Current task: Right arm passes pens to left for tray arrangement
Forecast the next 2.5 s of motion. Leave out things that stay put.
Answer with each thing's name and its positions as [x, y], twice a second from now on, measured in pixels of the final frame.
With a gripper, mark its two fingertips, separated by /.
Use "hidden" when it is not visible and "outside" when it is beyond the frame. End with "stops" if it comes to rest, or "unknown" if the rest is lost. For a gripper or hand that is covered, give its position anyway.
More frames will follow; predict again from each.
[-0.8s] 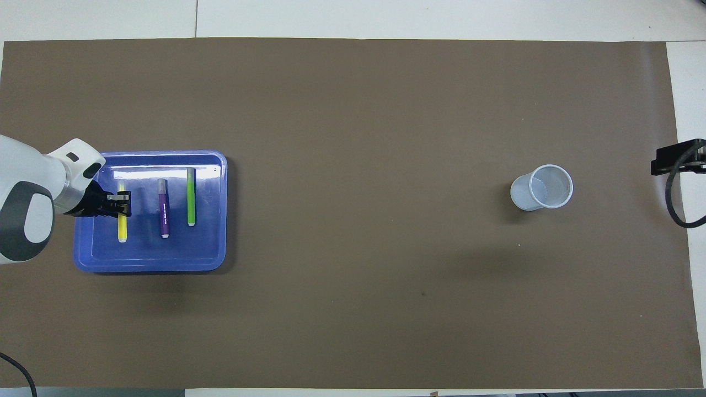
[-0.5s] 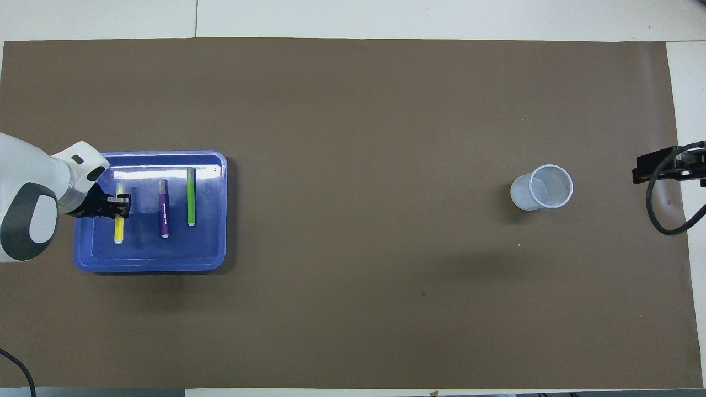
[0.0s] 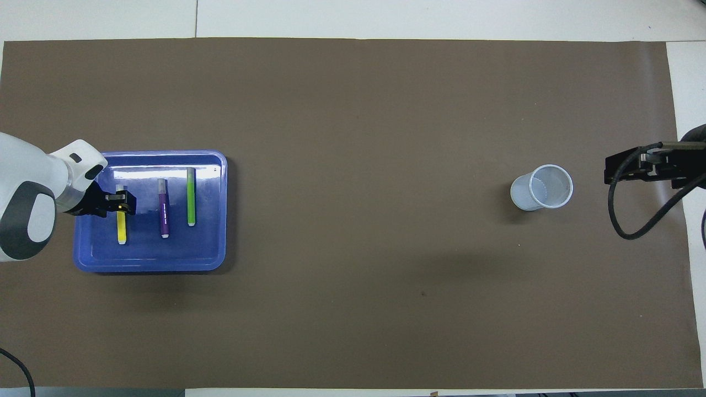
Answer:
robot's left gripper: [132, 205]/[94, 209] [134, 187]/[89, 188] [136, 190]/[86, 192] [110, 215]/[51, 219] [87, 213]/[23, 220] [101, 207]/[39, 213]

